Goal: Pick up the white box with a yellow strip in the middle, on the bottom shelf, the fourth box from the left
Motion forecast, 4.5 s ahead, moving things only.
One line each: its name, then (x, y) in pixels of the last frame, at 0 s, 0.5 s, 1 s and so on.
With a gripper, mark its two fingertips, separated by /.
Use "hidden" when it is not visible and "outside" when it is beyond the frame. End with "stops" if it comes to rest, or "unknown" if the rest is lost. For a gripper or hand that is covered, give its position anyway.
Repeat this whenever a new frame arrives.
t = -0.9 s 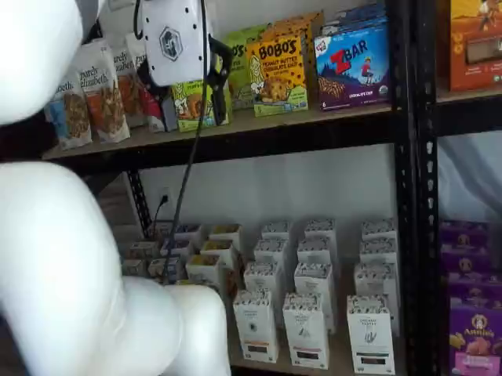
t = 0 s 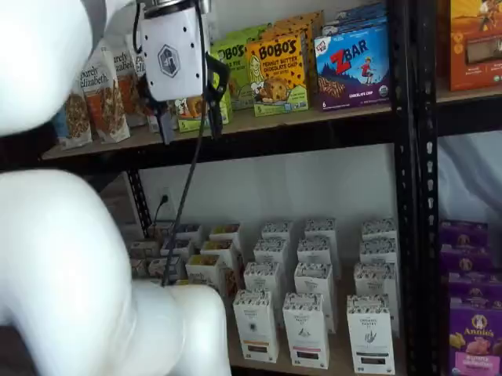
gripper: (169, 133)/(214, 129) (166, 161)/(209, 158) (169, 184)/(208, 181) (172, 210)/(209, 209) (178, 228)/(213, 227) (181, 242)/(214, 243) (185, 253)/(217, 254) (193, 265)/(223, 265) (199, 274)/(229, 274) (203, 279)/(231, 279)

